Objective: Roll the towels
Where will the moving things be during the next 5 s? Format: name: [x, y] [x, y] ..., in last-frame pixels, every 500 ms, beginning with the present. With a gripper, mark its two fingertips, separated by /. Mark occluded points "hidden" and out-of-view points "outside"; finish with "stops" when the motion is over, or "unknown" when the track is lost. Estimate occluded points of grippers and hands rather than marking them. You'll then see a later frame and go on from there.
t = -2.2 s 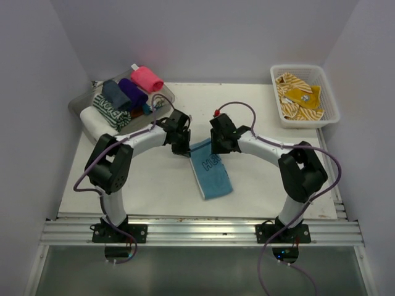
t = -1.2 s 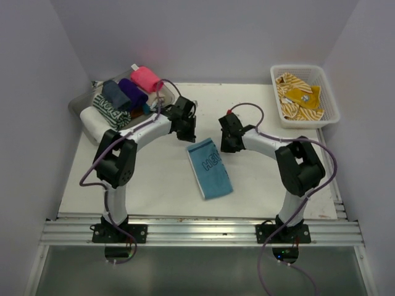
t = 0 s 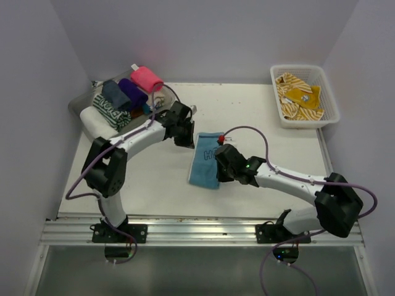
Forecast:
robot's left gripper: [194, 147]/[194, 147] [182, 177]/[186, 177] [185, 176]/[188, 176] [185, 176]/[188, 176] [184, 169]/[191, 168] [181, 179]/[191, 178] [185, 184]/[190, 183] [188, 184]/[188, 184] [184, 181]/[190, 180] [188, 180]/[188, 180] [191, 173]/[191, 173]
robot's right gripper: [217, 176]/[218, 176] [211, 181]/[215, 178] [208, 185]/[214, 180] [209, 184]/[209, 184] [209, 179]/[210, 179] [208, 184]/[215, 181] [212, 190]/[220, 190] [212, 188]/[212, 188] [212, 188]/[212, 188] [212, 188]/[212, 188] [215, 185]/[215, 185]

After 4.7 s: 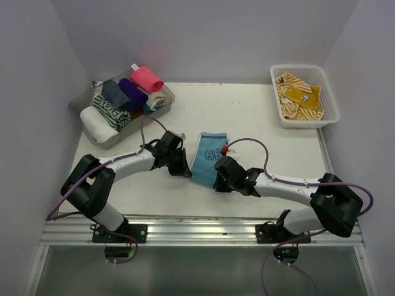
blue printed towel: [209, 159] [209, 158] [209, 158] [208, 157] [208, 158] [209, 155] [209, 154] [210, 152] [212, 150] [215, 149] [216, 149]
robot's left gripper: [191, 175]/[191, 175] [191, 173]/[191, 173] [186, 172]/[195, 171] [199, 156]/[203, 156] [203, 169]/[205, 169] [203, 167]/[206, 167] [200, 160]/[207, 162] [191, 145]/[198, 146] [192, 154]/[195, 155] [205, 160]/[205, 160] [206, 165]/[206, 165]
robot's right gripper: [215, 187]/[215, 187] [216, 183]/[216, 183] [217, 181]/[217, 181] [215, 179]/[215, 179] [216, 179]/[216, 179] [215, 168]/[215, 168] [218, 162]/[218, 162] [217, 157]/[217, 157] [221, 157]/[221, 157] stops

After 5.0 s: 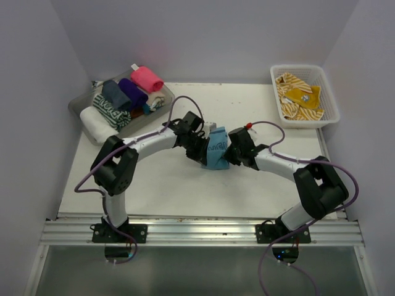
blue printed towel: [216, 149] [216, 149] [216, 149] [216, 149] [217, 152] [220, 156] [222, 160] [220, 160] [214, 163] [214, 167] [214, 169]
robot's left gripper: [207, 164]/[207, 164] [205, 160]/[205, 160] [209, 153]/[209, 153] [210, 154]/[210, 154] [208, 154]/[208, 154] [207, 147]/[208, 147] [193, 143]/[194, 143] [182, 151]/[191, 150] [180, 158]/[195, 155] [190, 164]/[204, 162] [198, 167]/[199, 167]
robot's right gripper: [224, 157]/[224, 157] [223, 156]/[226, 158] [225, 152]/[226, 152] [221, 154]/[221, 154] [216, 167]/[216, 167] [209, 164]/[218, 162] [200, 172]/[208, 166] [205, 169]/[205, 169] [202, 169]/[202, 169] [200, 174]/[200, 174] [202, 174]/[206, 173]

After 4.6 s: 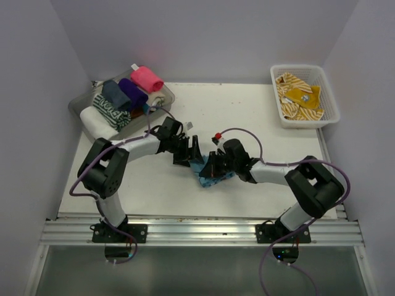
blue printed towel: [214, 168] [214, 169] [214, 170] [214, 170] [216, 171] [218, 172] stops
robot's left gripper: [191, 165]/[204, 162] [198, 167]/[198, 167] [196, 167]/[197, 167] [196, 167]/[196, 167] [190, 160]/[198, 158] [193, 159]/[195, 159] [206, 164]/[206, 164] [214, 169]/[214, 169] stops
robot's right gripper: [200, 175]/[200, 175] [202, 172]/[209, 170] [193, 181]/[204, 171] [202, 180]/[202, 179] [205, 177]/[206, 177] [204, 178]/[205, 178] [206, 177]/[207, 177] [208, 178]/[213, 179] [213, 174]/[221, 171] [202, 182]/[210, 175] [207, 184]/[214, 178]

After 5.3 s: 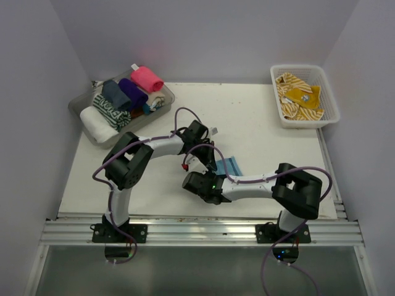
blue printed towel: [220, 174] [219, 174] [215, 175] [214, 178] [211, 176] [208, 175] [205, 174] [198, 169] stops
robot's left gripper: [216, 170]/[217, 170] [201, 154]/[211, 153] [183, 166]/[198, 162] [193, 174]/[205, 171] [201, 171]/[202, 170] [195, 170]/[195, 170] [194, 169]/[194, 169] [179, 167]/[186, 164] [174, 166]/[187, 160] [180, 167]/[193, 162] [191, 164]/[194, 163]
robot's right gripper: [207, 184]/[214, 179] [210, 181]/[211, 180] [204, 181]/[205, 181] [204, 182]/[205, 182] [201, 180]/[206, 180] [193, 181]/[203, 175] [198, 183]/[199, 182] [188, 179]/[188, 179] [193, 175]/[193, 175] [196, 173]/[196, 173] [196, 175]/[202, 174]

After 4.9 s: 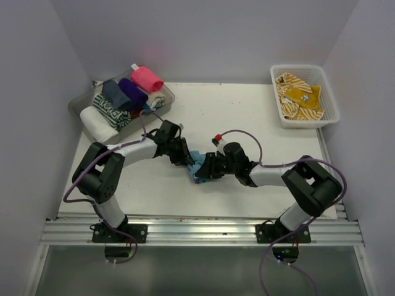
blue printed towel: [200, 167] [200, 167] [200, 166] [198, 163] [200, 164] [200, 167] [200, 167] [195, 164] [178, 162] [175, 163] [171, 163]
robot's left gripper: [191, 164]/[194, 163] [192, 164]/[194, 163] [191, 165]/[194, 164] [178, 158]/[192, 151] [177, 159]/[192, 153] [189, 166]/[202, 162] [197, 167]/[203, 165] [191, 160]/[197, 160] [172, 156]/[178, 157] [168, 156]/[176, 159] [166, 157]/[181, 161]
robot's right gripper: [195, 175]/[201, 174] [192, 173]/[203, 166] [195, 177]/[200, 173] [197, 172]/[198, 172] [201, 172]/[202, 172] [202, 173]/[202, 173] [202, 174]/[207, 175] [215, 164]/[223, 164] [219, 167]/[227, 167] stops

